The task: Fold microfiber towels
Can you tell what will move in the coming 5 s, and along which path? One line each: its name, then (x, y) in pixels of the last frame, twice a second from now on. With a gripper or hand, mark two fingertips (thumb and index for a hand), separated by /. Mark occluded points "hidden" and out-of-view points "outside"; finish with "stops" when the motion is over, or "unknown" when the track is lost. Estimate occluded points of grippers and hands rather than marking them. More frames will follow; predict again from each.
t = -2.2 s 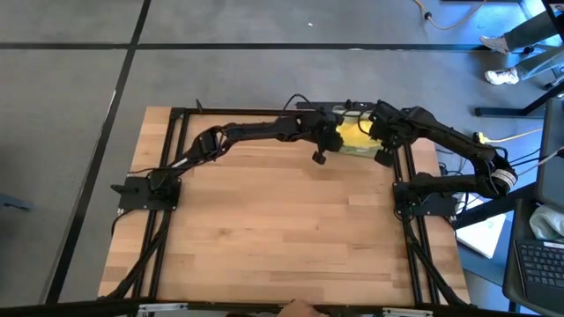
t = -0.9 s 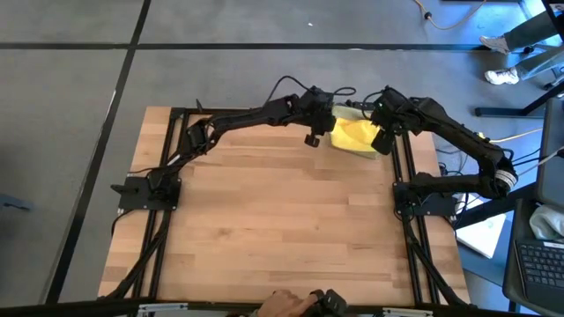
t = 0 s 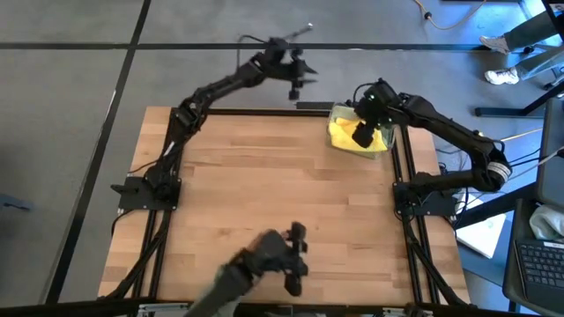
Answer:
hand on the left: (292, 262)/(292, 240) (284, 240)/(292, 214) (267, 219)/(265, 193) (258, 208)/(250, 182) (261, 212)/(254, 184) (261, 217)/(256, 189) (254, 234)/(254, 207) (252, 249)/(255, 223) (255, 257)/(259, 232) stops
robot's left gripper: (318, 77)/(317, 83) (311, 50)/(311, 57) (286, 20)/(288, 27) (280, 16)/(282, 23) (282, 18)/(284, 26) (284, 19)/(285, 27) (292, 26)/(292, 33) (288, 50)/(288, 54) (289, 59)/(290, 62) (294, 68)/(294, 70) (294, 66)/(294, 69)
robot's right gripper: (357, 126)/(362, 118) (352, 122)/(357, 111) (346, 128)/(351, 121) (367, 132)/(377, 129) (366, 144)/(379, 144) (357, 126)/(369, 123) (355, 145)/(364, 131) (360, 147)/(369, 131) (359, 148)/(366, 131) (354, 152)/(361, 135) (354, 146)/(361, 130)

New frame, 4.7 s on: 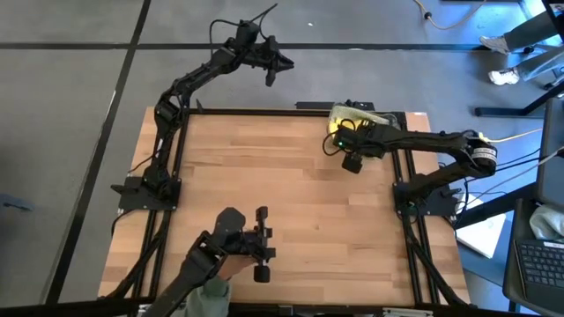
hand on the left: (257, 259)/(263, 234) (257, 259)/(262, 235) (256, 259)/(261, 235) (255, 259)/(261, 235) (255, 259)/(261, 236) (255, 260)/(261, 236) (254, 261)/(261, 237) (254, 261)/(261, 237) (255, 262)/(262, 238) (257, 265)/(264, 242) (259, 269)/(266, 245)
robot's left gripper: (294, 64)/(294, 67) (294, 67)/(294, 70) (291, 69)/(291, 71) (291, 69)/(291, 71) (291, 69)/(291, 72) (291, 70)/(291, 73) (290, 72)/(290, 74) (290, 72)/(290, 74) (290, 72)/(290, 75) (290, 73)/(290, 75) (294, 79)/(294, 81)
robot's right gripper: (351, 152)/(359, 136) (353, 144)/(361, 128) (348, 141)/(354, 129) (349, 133)/(350, 131) (349, 133)/(350, 132) (347, 129)/(349, 125) (356, 130)/(360, 124) (356, 130)/(361, 123) (350, 151)/(356, 145) (360, 145)/(366, 140) (354, 140)/(360, 135)

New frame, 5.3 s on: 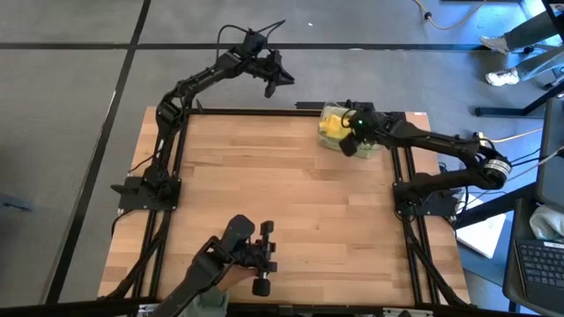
hand on the left: (258, 271)/(267, 247) outside outside outside outside outside outside outside outside (265, 313)/(257, 306) (255, 280)/(253, 270)
robot's left gripper: (294, 80)/(294, 83) (288, 86)/(288, 87) (270, 106)/(270, 107) (248, 134)/(248, 136) (240, 140)/(240, 141) (236, 150)/(236, 151) (239, 164)/(239, 165) stops
robot's right gripper: (348, 136)/(354, 131) (349, 134)/(355, 130) (345, 152)/(350, 146) (348, 156)/(352, 149) (348, 159)/(351, 152) (345, 168)/(347, 161) (344, 176)/(345, 168) stops

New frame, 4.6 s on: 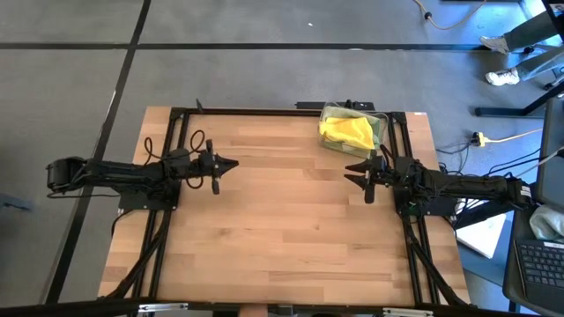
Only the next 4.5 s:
hand on the left: (265, 313)/(257, 306) (252, 272)/(251, 261) (254, 278)/(256, 265) outside outside outside outside outside outside outside

